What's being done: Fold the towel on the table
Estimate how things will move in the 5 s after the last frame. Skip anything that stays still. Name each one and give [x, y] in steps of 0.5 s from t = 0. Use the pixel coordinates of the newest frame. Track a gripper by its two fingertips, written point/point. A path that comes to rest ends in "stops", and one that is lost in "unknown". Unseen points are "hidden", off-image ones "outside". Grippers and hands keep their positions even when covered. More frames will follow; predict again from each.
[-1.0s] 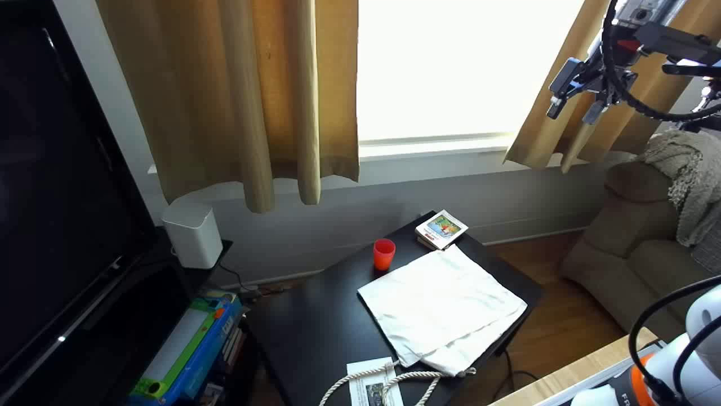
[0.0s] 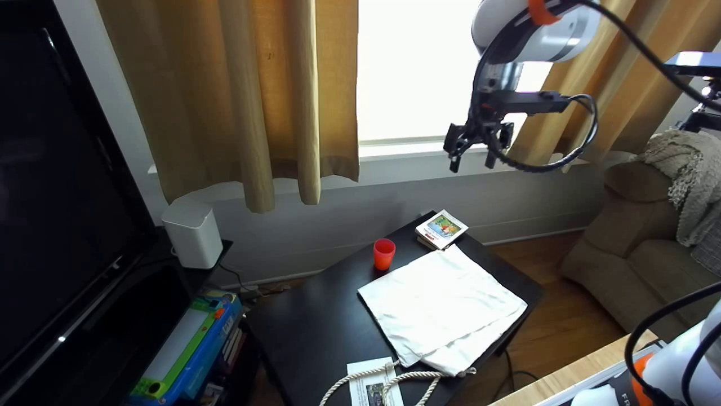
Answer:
gripper: [490, 166]/[458, 171] [435, 202]/[403, 205] [434, 209]/[401, 211] [418, 246]/[385, 249] [420, 250]/[389, 252] [404, 274]/[375, 275] [398, 278]/[370, 279] [394, 283]/[367, 283] [382, 287]/[356, 286] [375, 290]/[350, 289] [365, 291]/[354, 290]

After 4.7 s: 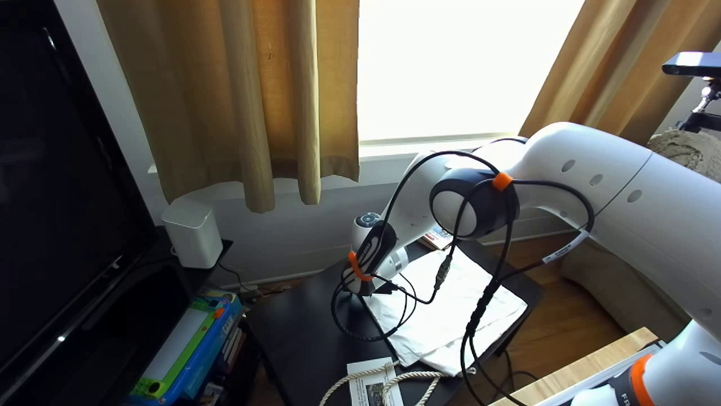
white towel: [442, 309] [440, 309] [441, 308] [444, 309] [447, 309] [451, 309] [455, 308] [459, 306] [463, 304] [467, 301] [467, 298]
gripper: [370, 293]/[352, 292] [361, 289]/[358, 289] [366, 283]/[366, 283] [387, 279]/[385, 279] [408, 275]/[407, 275] [420, 275]/[419, 275] [444, 267]/[443, 268] [457, 262]/[456, 263] [464, 258]/[463, 258] [471, 246]/[470, 247] [465, 241]/[464, 242]

